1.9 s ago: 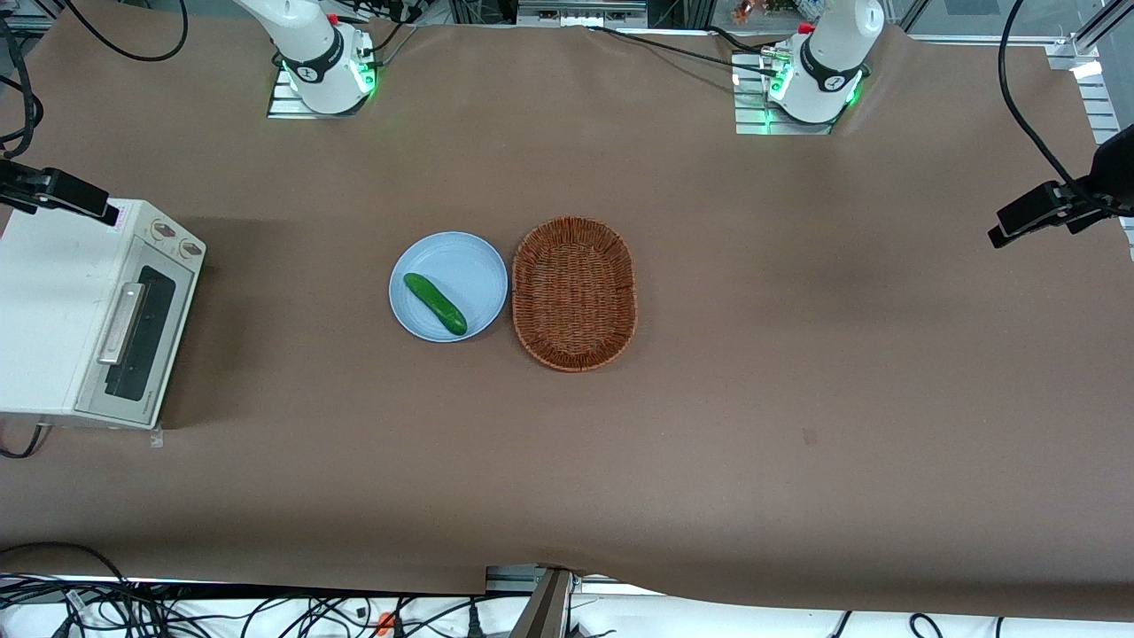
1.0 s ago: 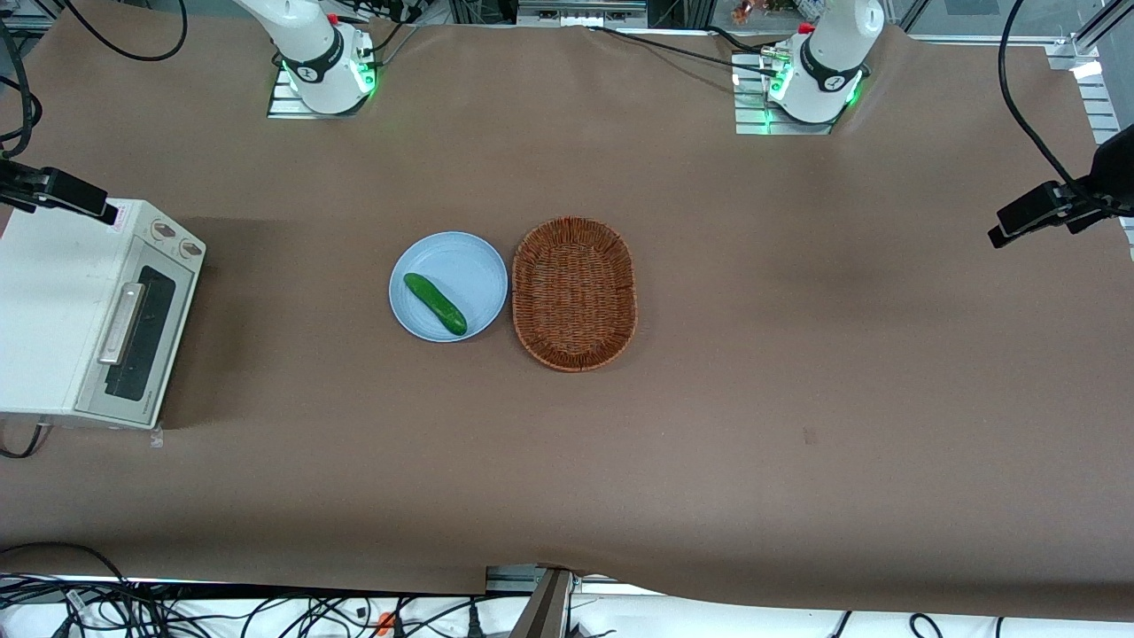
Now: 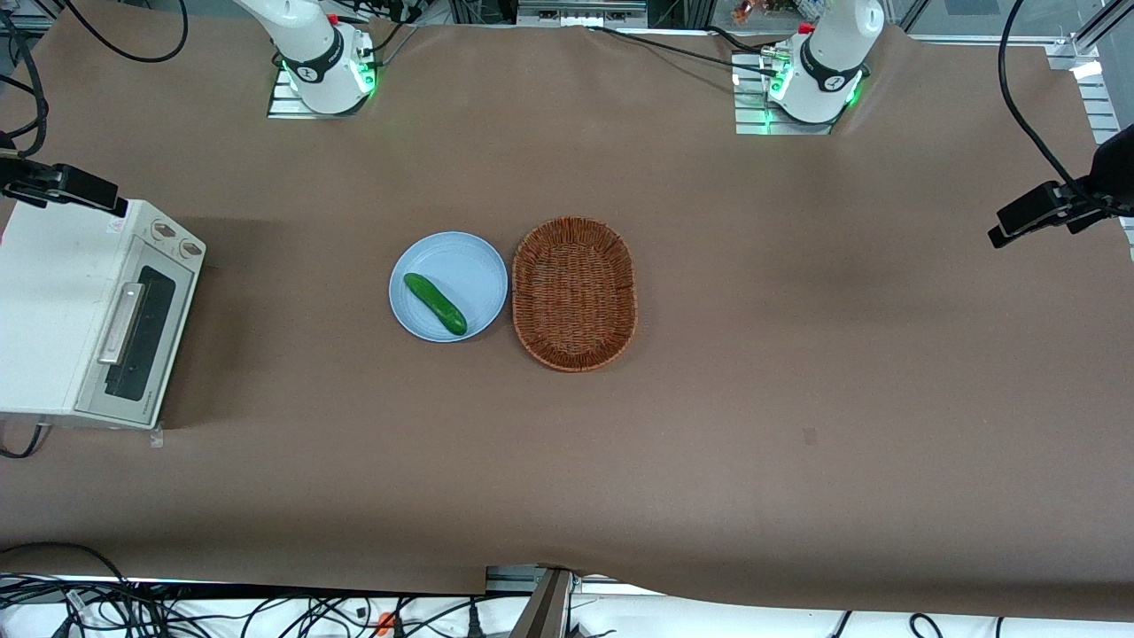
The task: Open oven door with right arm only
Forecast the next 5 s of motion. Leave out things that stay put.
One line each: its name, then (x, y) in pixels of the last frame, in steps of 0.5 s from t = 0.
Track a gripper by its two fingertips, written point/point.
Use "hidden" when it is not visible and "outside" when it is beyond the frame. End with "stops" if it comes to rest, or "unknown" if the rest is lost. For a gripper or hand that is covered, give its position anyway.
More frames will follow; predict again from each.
gripper: (50, 202)/(121, 210) (90, 214)/(157, 215) (126, 235)/(189, 235) (175, 270)/(209, 270) (195, 295)/(195, 295) (139, 302)/(140, 302) (120, 313)/(121, 313) (120, 313)/(121, 313) (123, 314)/(123, 314) (137, 317)/(138, 316) (163, 321)/(163, 321)

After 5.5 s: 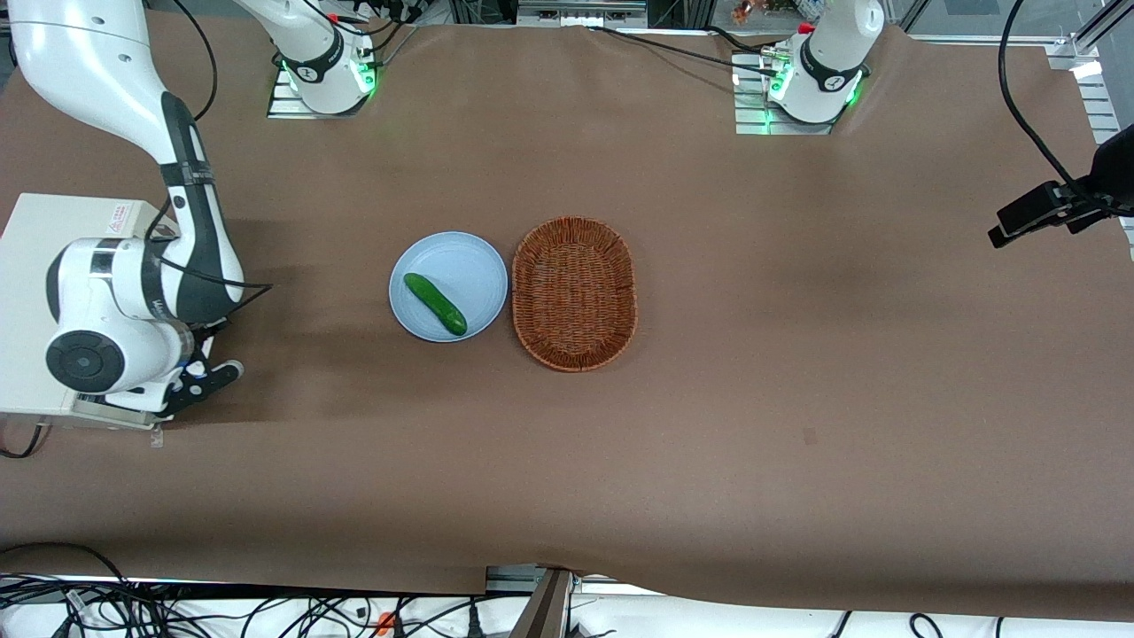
toaster oven door: (174, 333) (190, 340) (207, 346) (216, 350) stops
gripper: (207, 332)/(207, 332) (253, 349)/(253, 349) (267, 355)/(267, 354) (271, 347)/(272, 347) (283, 348)/(289, 347) (249, 348)/(288, 341) (220, 348)/(271, 340) (195, 342)/(249, 334) (163, 324)/(220, 317) (114, 304)/(178, 297) (65, 273)/(136, 265)

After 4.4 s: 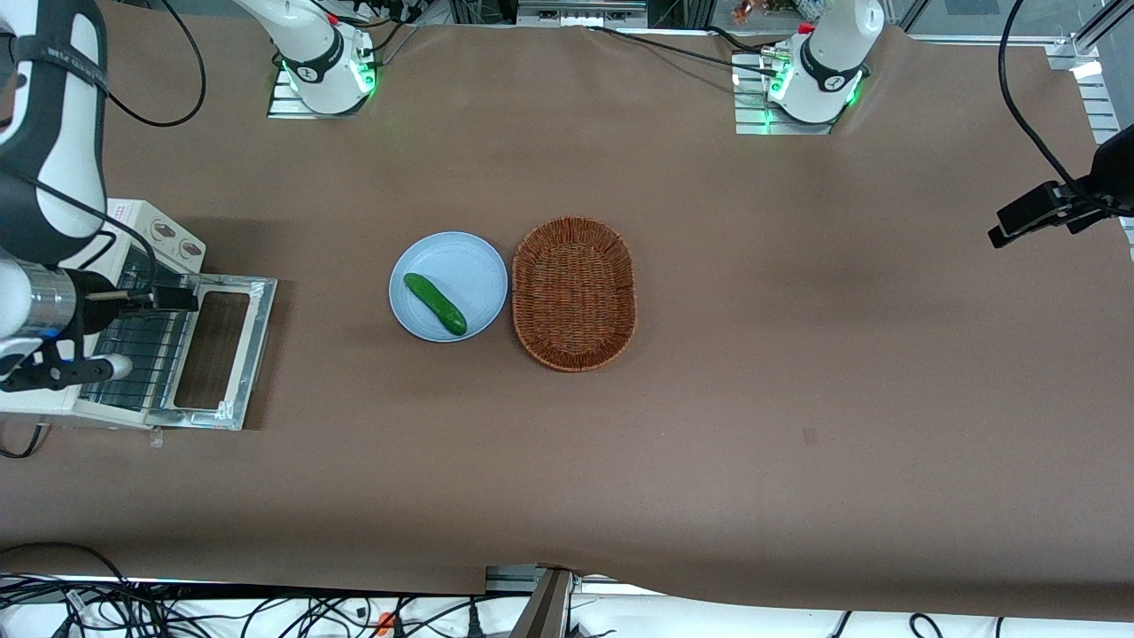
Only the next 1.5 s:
gripper: (130, 310)/(191, 303) (78, 285)/(147, 277) (55, 266)/(128, 258) (50, 262)/(125, 254)

